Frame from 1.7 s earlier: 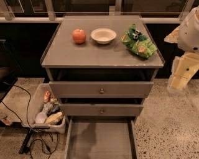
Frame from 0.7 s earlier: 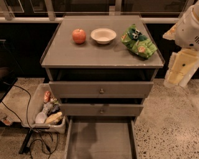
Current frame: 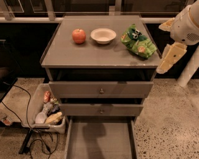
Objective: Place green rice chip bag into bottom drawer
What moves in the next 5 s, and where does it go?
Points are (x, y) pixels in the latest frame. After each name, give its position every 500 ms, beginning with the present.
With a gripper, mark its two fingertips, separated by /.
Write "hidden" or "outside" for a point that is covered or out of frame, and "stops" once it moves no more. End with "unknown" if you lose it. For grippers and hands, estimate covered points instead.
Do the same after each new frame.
robot gripper: (160, 71)/(160, 27) (159, 67)/(158, 25) (157, 62)/(157, 22) (151, 58)/(157, 24) (146, 53)/(156, 26) (141, 52)/(153, 30) (138, 51)/(149, 31) (134, 50)/(144, 33) (135, 47)/(142, 36) (136, 45)/(140, 39) (137, 44)/(139, 41)

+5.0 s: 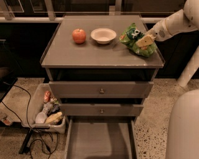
green rice chip bag: (138, 41) (141, 43) (148, 48) (156, 58) (156, 74) (155, 85) (146, 91) (133, 100) (128, 106) (124, 110) (119, 115)
robot gripper: (137, 44)/(139, 41) (140, 46)/(142, 43) (148, 52)/(150, 47) (157, 63)/(159, 56) (158, 79)/(160, 71) (156, 89)/(159, 81) (148, 95)/(149, 88) (135, 104)/(137, 98) (130, 109)/(131, 104) (126, 113)/(127, 107) (120, 118)/(122, 113)

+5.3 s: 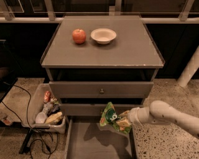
green rice chip bag: (115, 119) (113, 121) (112, 120) (111, 121) (109, 123) (108, 125) (106, 127) (104, 134) (103, 139) stops
robot gripper: (116, 122)/(118, 118) (114, 124)/(115, 120) (114, 123)/(115, 119) (112, 124)/(114, 120) (111, 126)/(112, 122) (109, 128)/(110, 124) (107, 130)/(108, 126) (105, 137)/(106, 133) (104, 141)/(105, 137) (104, 142)/(105, 137) (103, 143)/(106, 136)

